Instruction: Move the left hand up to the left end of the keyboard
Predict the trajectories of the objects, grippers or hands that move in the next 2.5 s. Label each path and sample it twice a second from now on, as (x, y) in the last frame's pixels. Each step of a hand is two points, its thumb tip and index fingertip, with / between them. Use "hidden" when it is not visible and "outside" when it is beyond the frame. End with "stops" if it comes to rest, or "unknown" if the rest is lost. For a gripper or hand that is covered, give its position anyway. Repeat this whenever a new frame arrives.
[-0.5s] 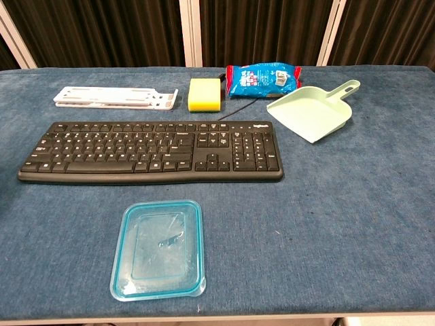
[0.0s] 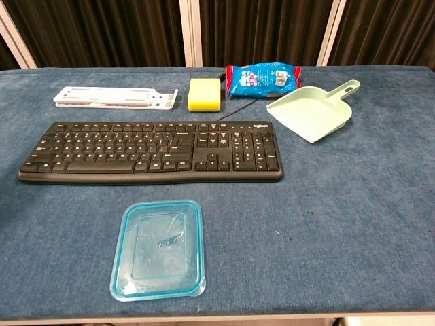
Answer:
left hand: outside (5, 110)/(38, 113) (20, 128)/(48, 130) (12, 121)/(42, 121) (3, 103)/(33, 97) outside

